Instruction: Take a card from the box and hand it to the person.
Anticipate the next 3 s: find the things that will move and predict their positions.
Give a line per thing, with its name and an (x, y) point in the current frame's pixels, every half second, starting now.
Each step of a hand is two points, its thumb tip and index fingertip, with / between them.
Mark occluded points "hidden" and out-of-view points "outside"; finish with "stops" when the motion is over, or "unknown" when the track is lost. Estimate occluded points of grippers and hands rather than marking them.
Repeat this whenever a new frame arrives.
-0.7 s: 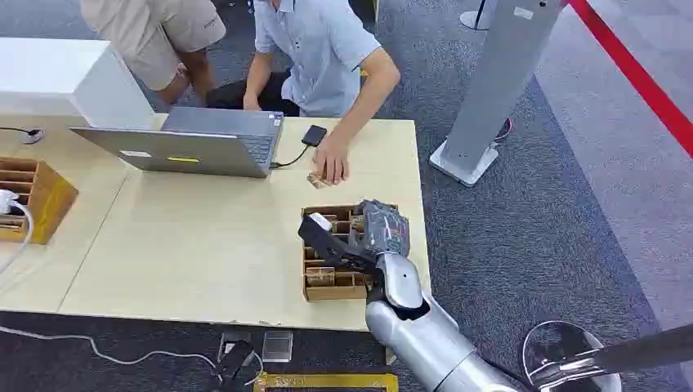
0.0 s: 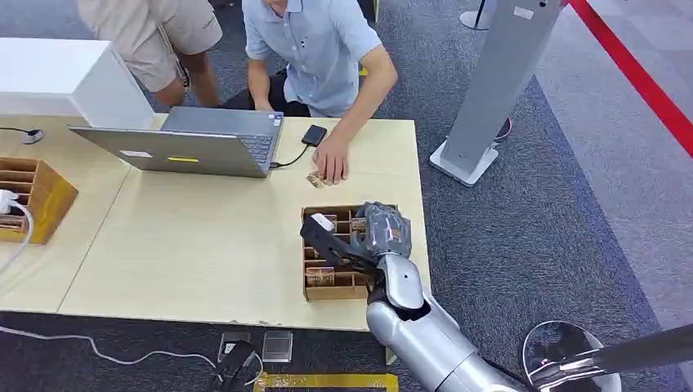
wooden divided box: (350, 252) (344, 252) (338, 251) (336, 251) (340, 249) (346, 247) (346, 247)
small brown printed card: (363, 224) hidden hidden hidden hidden (327, 172) (331, 171)
robot hand: (356, 232)/(361, 213) (350, 224)/(355, 207) (344, 217)/(350, 200) (332, 195)/(339, 179) (323, 164)/(329, 148) (347, 178)/(351, 162) (351, 174)/(355, 158)
human hand on the right: (314, 161)/(321, 179) (314, 160)/(321, 177) (314, 158)/(321, 175) (314, 157)/(321, 174) outside (334, 169)/(339, 177) (345, 168)/(351, 177)

